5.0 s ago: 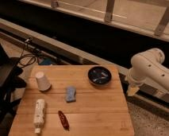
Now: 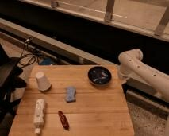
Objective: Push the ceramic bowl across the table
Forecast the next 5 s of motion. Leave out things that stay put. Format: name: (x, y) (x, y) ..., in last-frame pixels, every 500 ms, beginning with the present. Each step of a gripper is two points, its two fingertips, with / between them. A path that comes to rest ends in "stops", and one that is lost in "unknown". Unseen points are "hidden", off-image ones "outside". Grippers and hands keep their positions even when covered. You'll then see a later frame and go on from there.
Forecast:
black ceramic bowl: (100, 76) (100, 76) (100, 76) (100, 76) (100, 76) (100, 76) (100, 76) (99, 76) (98, 76) (97, 76) (95, 76)
robot's right gripper: (119, 84)/(119, 82) (118, 85)/(118, 83) (117, 85)/(117, 83) (116, 84)/(115, 83) (115, 85)/(114, 82) (117, 82)/(117, 81) (117, 81)/(117, 79) (114, 81)/(114, 79) (111, 81)/(111, 79) (110, 81)/(110, 79) (109, 81)/(109, 79)

